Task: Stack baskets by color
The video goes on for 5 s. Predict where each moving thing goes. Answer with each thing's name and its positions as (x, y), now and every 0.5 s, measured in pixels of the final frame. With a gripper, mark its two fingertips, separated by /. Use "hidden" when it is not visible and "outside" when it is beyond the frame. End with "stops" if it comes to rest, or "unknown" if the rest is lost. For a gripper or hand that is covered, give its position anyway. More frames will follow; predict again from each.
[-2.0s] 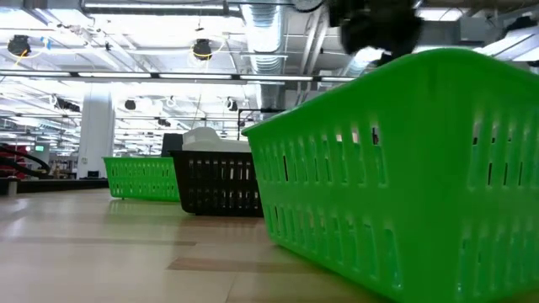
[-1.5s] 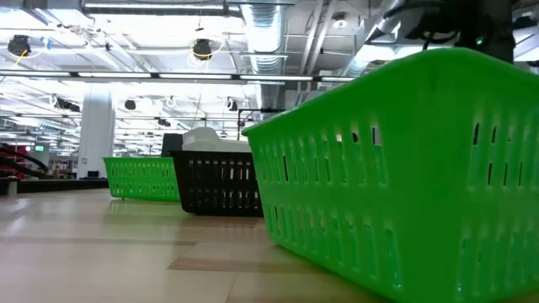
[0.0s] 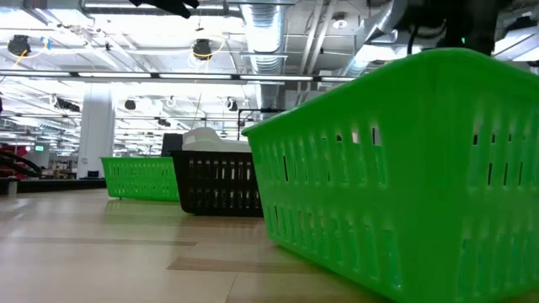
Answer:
black plastic basket: (231, 183) (231, 183) (231, 183) (231, 183) (231, 183) (231, 183) (231, 183) (231, 183) (245, 183) (257, 128) (305, 97)
robot's left gripper: (190, 17)/(196, 8) (201, 13)/(207, 1) (205, 12)/outside (204, 12)/outside (204, 12)/outside (203, 14)/outside (200, 17)/(206, 4) (196, 22)/(201, 10) (195, 24)/(200, 11) (195, 24)/(200, 11) (197, 21)/(204, 10)
robot's right gripper: (453, 144)/(453, 144) (404, 105)/(404, 105) (390, 133)/(390, 133) (389, 146)/(389, 146) (385, 143)/(387, 146) (344, 93)/(345, 104) (263, 106)/(263, 116) (250, 166)/(249, 172) (254, 178)/(254, 179) (254, 112)/(254, 112) (336, 81)/(337, 81)

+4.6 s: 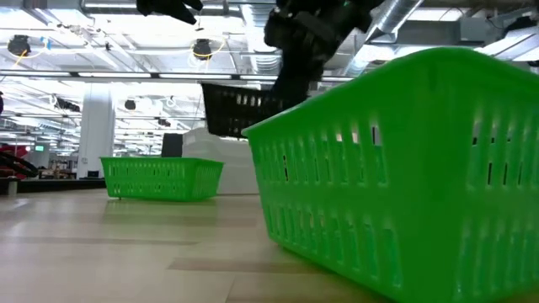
black plastic basket: (259, 114) (305, 97) hidden hidden hidden hidden hidden hidden hidden hidden hidden
robot's left gripper: (195, 24)/(200, 11) (196, 21)/(204, 11) (196, 21)/(205, 10) (196, 21)/(205, 10) (196, 21)/(205, 10) (195, 22)/(203, 12) (195, 22)/(203, 12) (208, 6)/outside outside outside outside
robot's right gripper: (266, 102)/(266, 102) (358, 87)/(359, 87) (423, 117)/(425, 118) (432, 139)/(434, 140) (431, 148)/(442, 151) (408, 118)/(432, 121) (396, 129)/(414, 131) (371, 94)/(388, 109) (358, 74)/(374, 94) (335, 81)/(352, 103) outside/(329, 19)

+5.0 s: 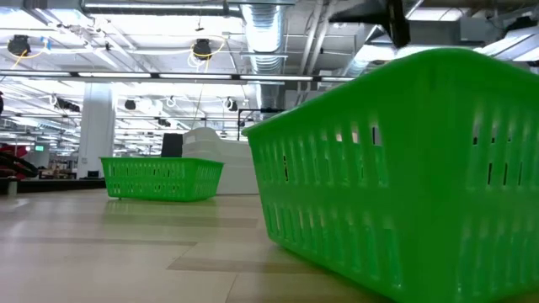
green plastic basket: (411, 173) (411, 173) (411, 173) (411, 173) (411, 173) (411, 173) (411, 173) (421, 174) (446, 175) (407, 107) (363, 77)
robot's left gripper: outside outside (163, 1)/outside outside outside outside outside outside outside (137, 1)/outside outside
robot's right gripper: outside/(329, 19) (309, 55)/(322, 86) (327, 103)/(344, 115) (386, 147)/(400, 150) (376, 171)/(388, 170) (337, 132)/(348, 134) (427, 102)/(440, 118) (454, 140)/(471, 156) (485, 192)/(491, 195) (415, 88)/(416, 89) (399, 81)/(400, 81)

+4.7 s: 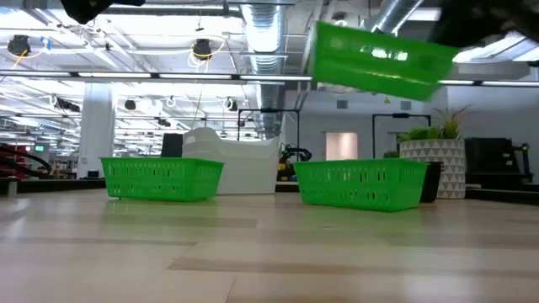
green plastic basket: (380, 61) (351, 88) (350, 97) (355, 97) (356, 106) (358, 115) (360, 128) (362, 140) (361, 149) (357, 153) (353, 157)
robot's right gripper: (413, 65)/(414, 66) (386, 87)/(387, 87) (389, 94)/(392, 96) (391, 94)/(395, 95) (392, 99)/(396, 101) (393, 109)/(399, 110) (386, 128)/(391, 131) (405, 137)/(418, 140) (412, 114)/(446, 119) (413, 116)/(445, 116) (409, 137)/(437, 139)

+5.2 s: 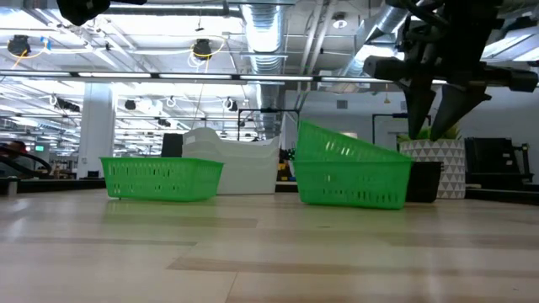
green plastic basket: (351, 158) (351, 158) (353, 170) (354, 178) stops
green plastic basket: (162, 178) (162, 178) (162, 178) (162, 178) (162, 178) (162, 178) (168, 172) (200, 142) (256, 116) (347, 96) (382, 97)
white plastic bin: (230, 163) (230, 163) (230, 163) (230, 163) (230, 163) (230, 163) (238, 163) (277, 163) (301, 163) stops
robot's left gripper: (144, 1)/outside (150, 7)/outside (138, 46)/(139, 19) (134, 120)/(144, 111) (139, 112)/(150, 98) (131, 69)/(138, 44) (130, 68)/(136, 43) (129, 72)/(135, 50) (129, 74)/(135, 53) (130, 74)/(137, 54) (133, 74)/(141, 55)
robot's right gripper: (410, 137)/(431, 139) (337, 84)/(349, 88) (313, 150)/(324, 150) (312, 78)/(323, 84) (236, 87)/(247, 96) (184, 124)/(195, 121) (198, 180)/(200, 168) (202, 164)/(202, 163) (266, 53)/(266, 53) (377, 53)/(376, 52) (424, 85)/(422, 85)

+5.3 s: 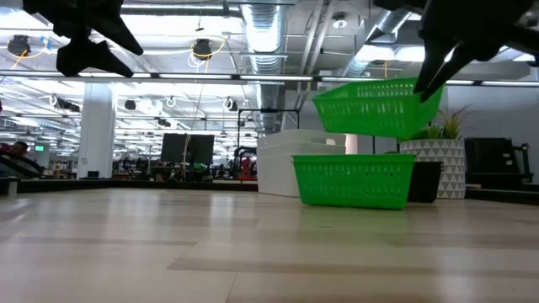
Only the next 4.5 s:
green plastic basket: (379, 107) (383, 103) (362, 107) (361, 102) (363, 102) (371, 98) (370, 93) (361, 104) (359, 109) (360, 112)
robot's left gripper: (133, 74)/(141, 55) (133, 74)/(141, 54) (132, 74)/(140, 54) (132, 69)/(137, 45) (133, 68)/(137, 46) (139, 60)/(145, 34) (141, 61)/(149, 36) stops
robot's right gripper: (423, 98)/(422, 98) (422, 90)/(421, 89) (397, 96)/(396, 95) (388, 88)/(387, 87) (387, 89)/(386, 88) (416, 95)/(415, 94) (412, 76)/(410, 75) (406, 93)/(404, 92) (403, 98)/(401, 97) (409, 103)/(407, 102)

